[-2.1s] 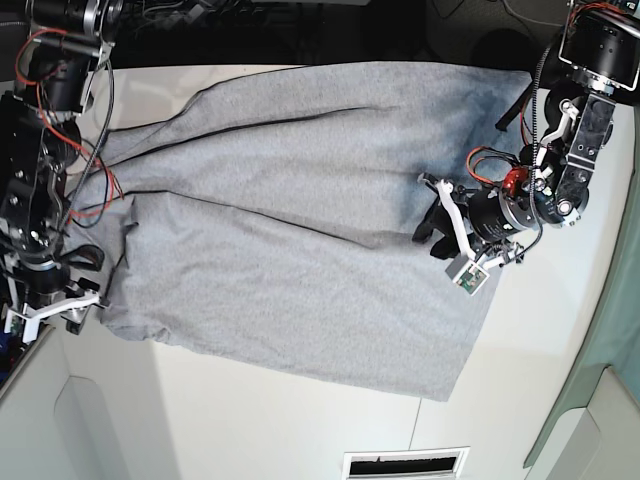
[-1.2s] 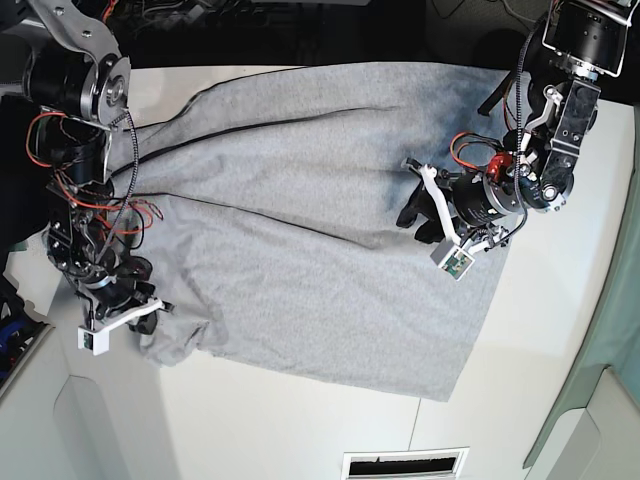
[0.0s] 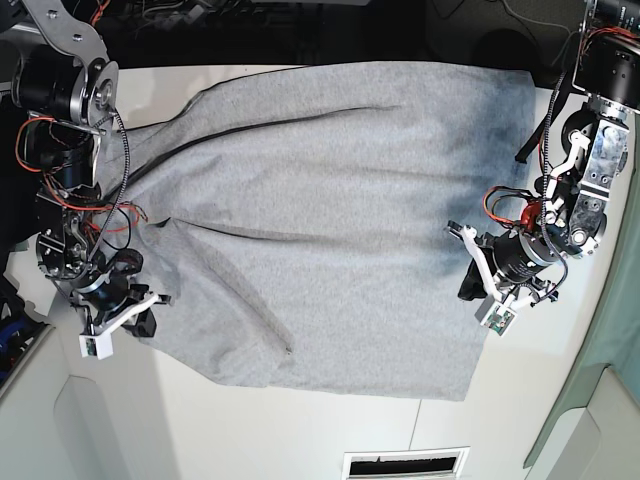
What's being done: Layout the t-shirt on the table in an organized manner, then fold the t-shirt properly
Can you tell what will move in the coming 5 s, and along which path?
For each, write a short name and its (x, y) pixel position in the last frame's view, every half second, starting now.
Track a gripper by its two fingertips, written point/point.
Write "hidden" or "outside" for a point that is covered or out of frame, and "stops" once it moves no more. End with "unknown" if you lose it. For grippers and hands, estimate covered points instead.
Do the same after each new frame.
grey t-shirt: (310, 229) (319, 231) (335, 234) (340, 233) (340, 231) stops
robot's left gripper: (449, 293)/(448, 293) (464, 282)/(464, 282) (513, 274)/(513, 274) (520, 272)/(519, 271) (507, 306)/(507, 306) (468, 288)/(468, 288) (484, 263)/(483, 263) (489, 257)/(488, 257) (521, 245)/(521, 245) (550, 209)/(542, 205) (582, 166)/(562, 158)
robot's right gripper: (156, 343)/(156, 343) (166, 288)/(166, 288) (113, 283)/(113, 283) (112, 310)/(112, 310) (120, 305)/(120, 305) (192, 357)/(192, 357) (158, 315)/(158, 315) (120, 342)/(120, 342) (133, 317)/(132, 317) (137, 208)/(137, 208) (129, 198)/(118, 196)

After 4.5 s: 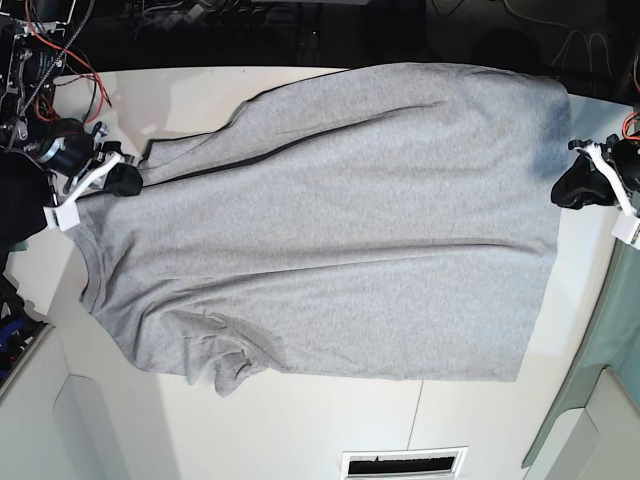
robot's left gripper: (554, 206)/(546, 202) (582, 164)/(561, 155) (563, 113)/(543, 107) (570, 110)/(549, 104) (569, 117)/(568, 117) (569, 122)/(568, 121) (588, 110)/(566, 102) (588, 108)/(566, 101) (569, 119)/(547, 111) stops
robot's right gripper: (137, 202)/(137, 202) (127, 199)/(116, 197) (115, 160)/(105, 158) (138, 171)/(122, 166) (151, 174)/(150, 174) (117, 177)/(116, 177) (112, 180)/(112, 180) (111, 185)/(110, 185) stops

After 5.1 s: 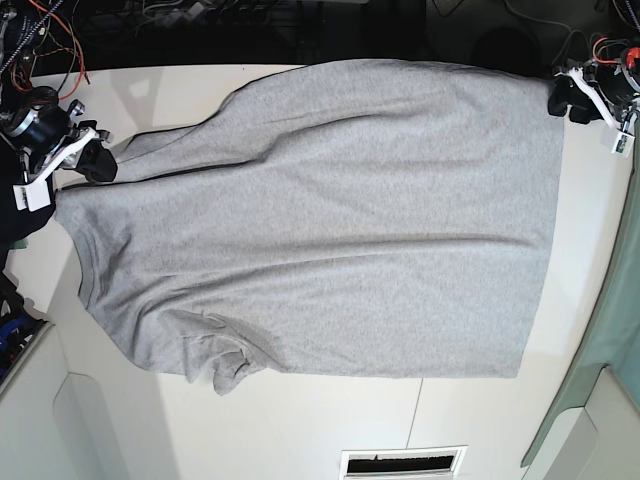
grey t-shirt: (334, 226) (331, 223) (328, 225) (325, 234) (323, 231) (323, 230) (316, 255) (309, 273) stops
robot's left gripper: (558, 113)/(535, 103) (530, 106)/(528, 105) (548, 158)/(547, 157) (568, 171)/(567, 170) (563, 168)/(562, 167) (564, 168)/(563, 167) (612, 200)/(611, 199) (566, 230)/(564, 229) stops
robot's right gripper: (110, 186)/(110, 186) (110, 186)/(110, 186) (93, 188)/(92, 188) (103, 175)/(97, 174) (136, 162)/(116, 159) (136, 158)/(135, 158) (82, 190)/(81, 190) (117, 262)/(116, 262) (142, 228)/(119, 225) (147, 191)/(126, 188) (140, 211)/(140, 211)

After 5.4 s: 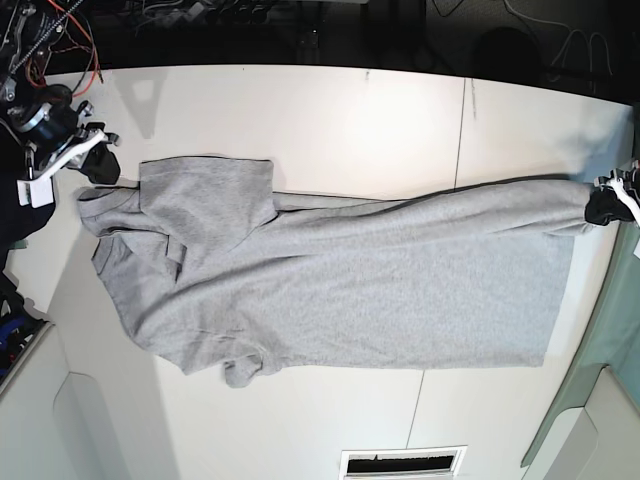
grey t-shirt: (318, 276) (319, 276) (321, 275) (322, 270) (321, 272) (320, 280) (320, 281) (321, 281) (322, 280) (322, 258) (321, 220)
robot's left gripper: (585, 226)/(584, 226) (584, 228)/(583, 228) (584, 227)/(583, 226) (607, 250)/(606, 250) (579, 293)/(577, 292) (576, 272)/(560, 266) (606, 272)/(585, 272) (583, 262)/(563, 262) (568, 244)/(547, 244) (566, 223)/(565, 222) (586, 173)/(584, 172)
robot's right gripper: (114, 192)/(114, 192) (150, 180)/(129, 179) (162, 199)/(162, 199) (130, 169)/(129, 169) (109, 242)/(108, 242) (122, 250)/(115, 248) (102, 251)/(87, 243) (111, 239)/(85, 226) (159, 236)/(133, 227) (150, 216)/(148, 215) (124, 160)/(122, 160)

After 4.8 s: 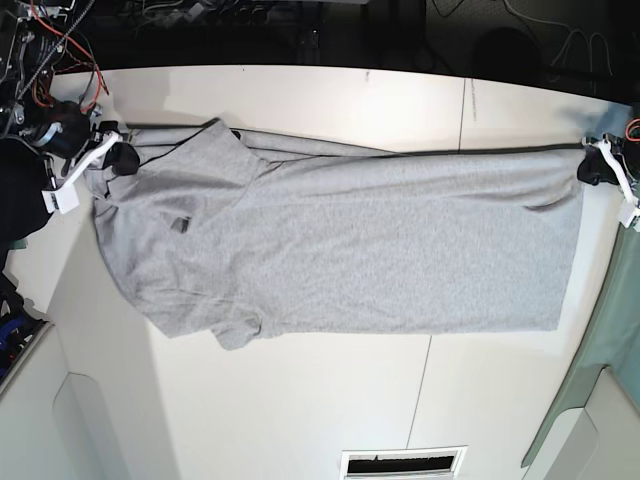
grey t-shirt: (320, 234) (321, 205) (316, 203) (316, 203) (318, 205) (320, 206) (320, 202) (313, 179) (305, 156) stops
robot's left gripper: (577, 184)/(576, 184) (589, 177)/(588, 176) (598, 206)/(578, 195) (607, 246)/(585, 237) (573, 282)/(552, 284) (540, 285)/(523, 288) (559, 300)/(558, 300) (583, 267)/(582, 266) (573, 194)/(572, 194) (569, 197)/(558, 193) (573, 199)/(554, 191)
robot's right gripper: (132, 180)/(130, 180) (124, 154)/(119, 154) (78, 247)/(54, 242) (101, 307)/(80, 295) (167, 289)/(146, 279) (193, 281)/(180, 276) (165, 306)/(163, 305) (122, 223)/(120, 223) (122, 171)/(115, 171) (120, 251)/(99, 249) (184, 218)/(184, 218)

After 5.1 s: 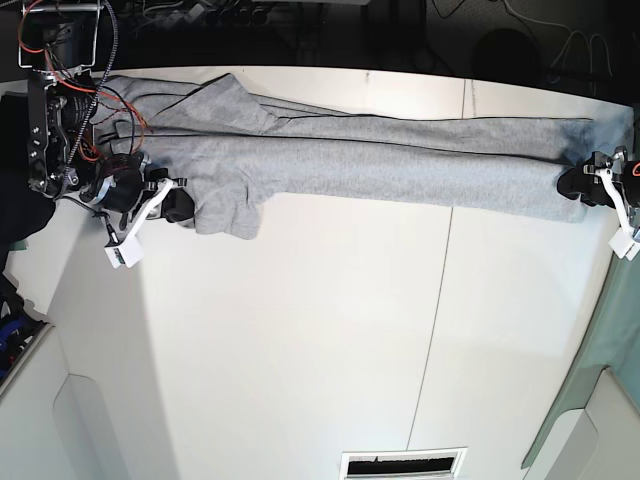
grey t-shirt: (307, 156) (307, 153) (307, 152) (297, 155) (296, 158) (264, 145) (255, 143) (253, 143) (252, 143) (260, 155) (270, 172)
robot's left gripper: (573, 199)/(554, 191) (572, 187)/(554, 179) (573, 186)/(552, 181) (524, 184)/(521, 184) (530, 210)/(527, 208) (374, 169)/(370, 165) (302, 165)/(279, 147) (272, 157)/(250, 137) (275, 186)/(253, 162) (404, 197)/(381, 183) (470, 193)/(448, 183)
robot's right gripper: (190, 223)/(189, 224) (182, 170)/(181, 171) (194, 145)/(169, 154) (195, 145)/(169, 154) (194, 148)/(169, 157) (195, 149)/(169, 158) (188, 165)/(161, 174) (104, 170)/(80, 170) (113, 141)/(93, 136) (108, 149)/(106, 149) (181, 233)/(178, 233)

